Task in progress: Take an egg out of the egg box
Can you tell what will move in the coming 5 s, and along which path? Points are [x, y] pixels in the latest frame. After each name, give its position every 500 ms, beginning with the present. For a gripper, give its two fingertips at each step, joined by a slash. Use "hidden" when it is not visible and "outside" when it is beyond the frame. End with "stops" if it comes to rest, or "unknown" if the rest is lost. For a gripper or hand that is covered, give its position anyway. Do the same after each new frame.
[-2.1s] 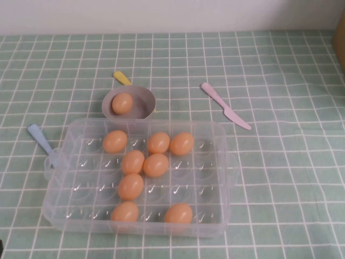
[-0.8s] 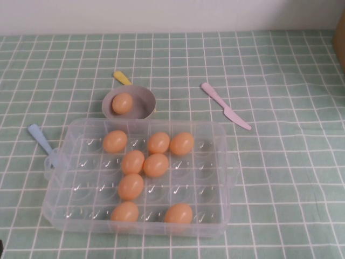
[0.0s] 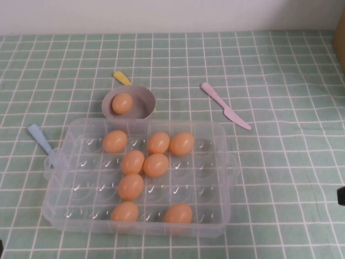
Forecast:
robot's right gripper: [342, 198]/[342, 198] [247, 185]/[247, 185] [187, 202]/[194, 197] [165, 203]/[194, 194] [161, 208]/[192, 198] [163, 208]/[194, 200] [164, 211]/[195, 204] [164, 211]/[195, 205] [164, 212]/[194, 205] [163, 212]/[194, 205] [160, 217]/[191, 209]

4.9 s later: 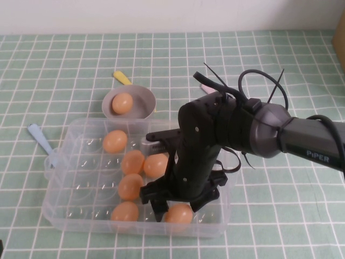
robot's right gripper: [159, 216]/[190, 209] [163, 221]/[194, 213] [166, 220]/[193, 213] [166, 216]/[189, 210] [148, 162]/[171, 158] [128, 108]/[148, 102] [127, 103]/[146, 98] [129, 111]/[147, 106] [128, 111]/[147, 105] [126, 108]/[147, 102] [127, 107]/[148, 100]

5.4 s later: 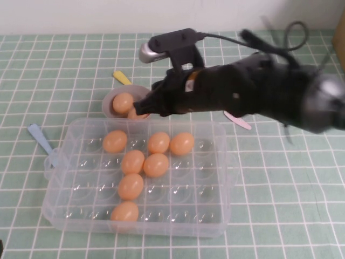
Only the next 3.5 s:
robot's right gripper: [150, 101]/[155, 100] [214, 135]/[214, 135] [264, 192]/[264, 192] [291, 203]/[291, 203] outside outside outside outside

